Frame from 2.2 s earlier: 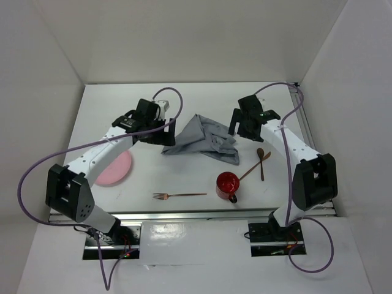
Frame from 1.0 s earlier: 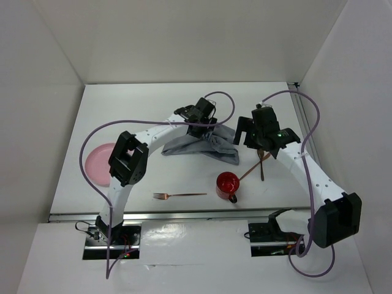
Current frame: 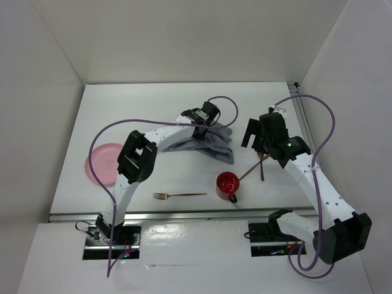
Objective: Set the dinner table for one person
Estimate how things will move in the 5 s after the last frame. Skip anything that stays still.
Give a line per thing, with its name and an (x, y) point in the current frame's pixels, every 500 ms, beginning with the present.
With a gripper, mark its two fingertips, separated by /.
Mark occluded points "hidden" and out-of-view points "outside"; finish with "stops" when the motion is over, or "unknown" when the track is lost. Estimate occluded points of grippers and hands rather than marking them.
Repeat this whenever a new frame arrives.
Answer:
grey cloth placemat: (201, 140) (201, 140) (201, 140) (201, 140) (198, 137) (180, 131) (174, 130) (171, 129) (171, 129) (172, 127) (174, 120)
robot's left gripper: (193, 135)/(198, 137) (195, 130)/(204, 134) (193, 129)/(205, 135) (194, 133)/(198, 135) (184, 117)/(184, 117) (147, 109)/(147, 109) (146, 111)/(146, 111) (144, 108)/(144, 108) (144, 112)/(144, 112) (145, 109)/(145, 109) (147, 101)/(147, 101)
robot's right gripper: (245, 141)/(266, 147) (246, 142)/(267, 149) (246, 146)/(266, 152) (245, 147)/(266, 154) (234, 138)/(253, 143) (201, 114)/(206, 113) (161, 142)/(169, 141) (151, 128)/(163, 127) (159, 131)/(163, 130) (172, 126)/(172, 126) (203, 97)/(203, 97)

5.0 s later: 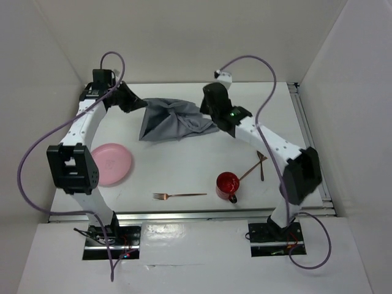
grey cloth placemat: (175, 119) (171, 125) (168, 126) (171, 115) (178, 94) (182, 115) (189, 152) (193, 104) (194, 112) (194, 130) (194, 130)
robot's left gripper: (146, 104)/(146, 104) (143, 122)/(143, 122) (135, 119)/(135, 119) (133, 118)/(133, 118) (130, 88)/(130, 88) (132, 104)/(132, 104) (139, 123)/(139, 123) (144, 73)/(144, 73) (149, 88)/(149, 88) (136, 137)/(143, 129) (158, 133)/(158, 133)
robot's right gripper: (205, 102)/(205, 102) (164, 124)/(177, 122) (155, 130)/(167, 125) (162, 122)/(163, 122) (206, 76)/(206, 76) (225, 96)/(225, 96) (232, 135)/(232, 135) (236, 67)/(236, 67) (236, 105)/(236, 105) (236, 141)/(243, 145) (224, 135)/(224, 135)

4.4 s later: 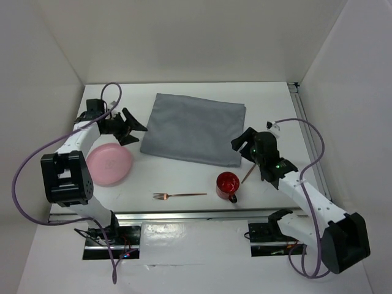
grey cloth placemat: (194, 130) (194, 130) (193, 132) (189, 140) (187, 145) stops
pink plate: (109, 164) (109, 164) (109, 164) (109, 164) (109, 164) (109, 164) (109, 164) (111, 161) (112, 158) (116, 149) (151, 122)
robot's left gripper: (138, 139)/(146, 129) (156, 127)/(156, 127) (156, 146)/(156, 146) (152, 160)/(152, 160) (148, 163)/(148, 163) (143, 153)/(143, 153) (129, 168)/(134, 164) (99, 173)/(109, 161) (103, 192)/(109, 180) (104, 171)/(104, 171) (150, 122)/(150, 122)
robot's right gripper: (232, 141)/(244, 149) (224, 130)/(224, 130) (224, 146)/(224, 146) (220, 154)/(220, 154) (220, 152)/(222, 153) (222, 146)/(224, 147) (229, 153)/(230, 154) (224, 145)/(233, 147) (224, 132)/(236, 136) (230, 136)/(243, 140) (241, 145)/(254, 150)

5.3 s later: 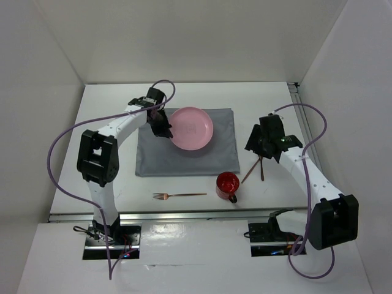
pink plate: (190, 129) (189, 139) stops
red mug: (227, 186) (227, 186) (227, 186) (227, 182) (225, 122) (220, 111) (219, 116) stops
copper knife: (254, 166) (254, 166) (254, 166) (254, 166) (254, 166) (254, 166) (254, 166) (254, 166) (254, 166) (251, 165) (252, 156)
robot's left gripper: (171, 136)/(171, 136) (170, 146)/(170, 146) (162, 150)/(174, 145) (156, 131)/(170, 126) (141, 140)/(157, 136) (137, 155)/(153, 152) (135, 157)/(151, 154) (136, 157)/(152, 154) (141, 150)/(157, 147) stops
robot's right gripper: (247, 147)/(259, 152) (238, 159)/(252, 164) (226, 175)/(240, 180) (236, 185)/(236, 185) (235, 121)/(237, 121) (228, 110)/(229, 110) (226, 117)/(230, 118) (246, 113)/(258, 118) (255, 160)/(265, 166) (247, 165)/(252, 167) (253, 157)/(253, 157)

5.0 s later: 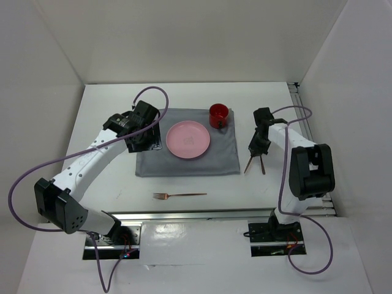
copper knife: (252, 155) (244, 144) (225, 152) (224, 158) (219, 155) stops
brown wooden spoon: (261, 157) (255, 154) (254, 154) (254, 154) (254, 154) (254, 154) (254, 154) (254, 153) (247, 148) (230, 145) (225, 152)
robot's left gripper: (141, 150)/(158, 148) (142, 150)/(158, 148) (142, 151)/(158, 149) (141, 151)/(158, 149) (142, 151)/(158, 149) (142, 153)/(158, 151) (142, 153)/(158, 151) (143, 153)/(159, 152) (160, 194)/(176, 189) (168, 197)/(183, 187) (170, 201)/(182, 193)
robot's right gripper: (253, 155)/(253, 155) (244, 145)/(244, 145) (226, 154)/(226, 154) (224, 159)/(224, 159) (219, 156)/(219, 156) (222, 144)/(230, 145) (249, 149)/(257, 151) (251, 155)/(257, 155) (251, 151)/(251, 151) (226, 148)/(226, 148) (222, 150)/(231, 150)

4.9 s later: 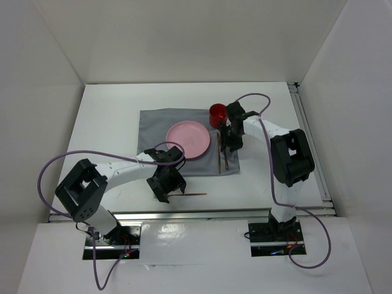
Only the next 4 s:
copper fork: (179, 195) (179, 195) (178, 196) (179, 196) (181, 199) (183, 197) (168, 162) (159, 148) (154, 141)
robot's left gripper: (168, 202)/(182, 193) (174, 200)/(181, 195) (173, 201)/(180, 195) (168, 203)/(182, 193) (176, 199)/(180, 195) (180, 195)/(180, 195) (166, 156)/(166, 156) (156, 133)/(156, 133) (154, 135)/(154, 135)
robot's right gripper: (221, 150)/(230, 151) (224, 143)/(234, 144) (226, 144)/(236, 144) (226, 145)/(236, 145) (226, 145)/(236, 145) (227, 145)/(237, 145) (229, 145)/(239, 144) (232, 140)/(242, 140) (237, 139)/(249, 139)

